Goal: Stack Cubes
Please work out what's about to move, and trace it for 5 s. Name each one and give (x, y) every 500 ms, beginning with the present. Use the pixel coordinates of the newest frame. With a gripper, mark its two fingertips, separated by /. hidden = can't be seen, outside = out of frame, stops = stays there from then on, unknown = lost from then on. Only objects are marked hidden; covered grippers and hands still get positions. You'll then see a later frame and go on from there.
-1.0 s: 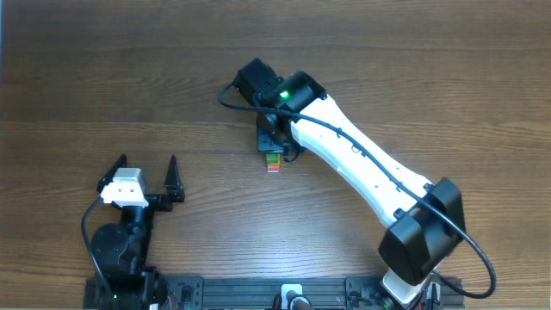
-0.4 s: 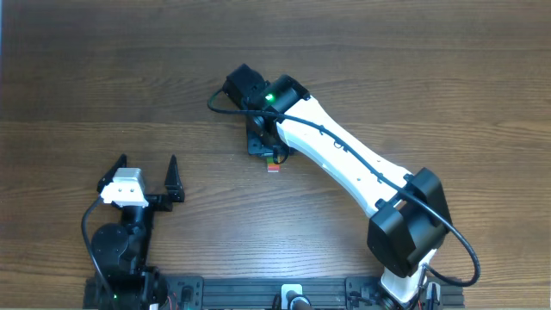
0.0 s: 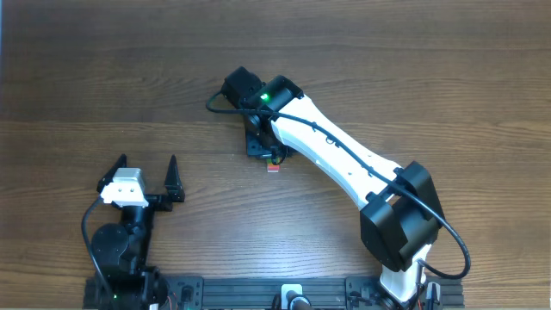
robot's right gripper: (269, 152)/(277, 151) (268, 152)/(276, 152) (265, 153)/(278, 152) (248, 151)/(289, 148) (281, 105)/(325, 103) (359, 97)/(411, 100) (401, 149)/(448, 161) (382, 154)/(428, 155) (376, 160)/(422, 157) stops

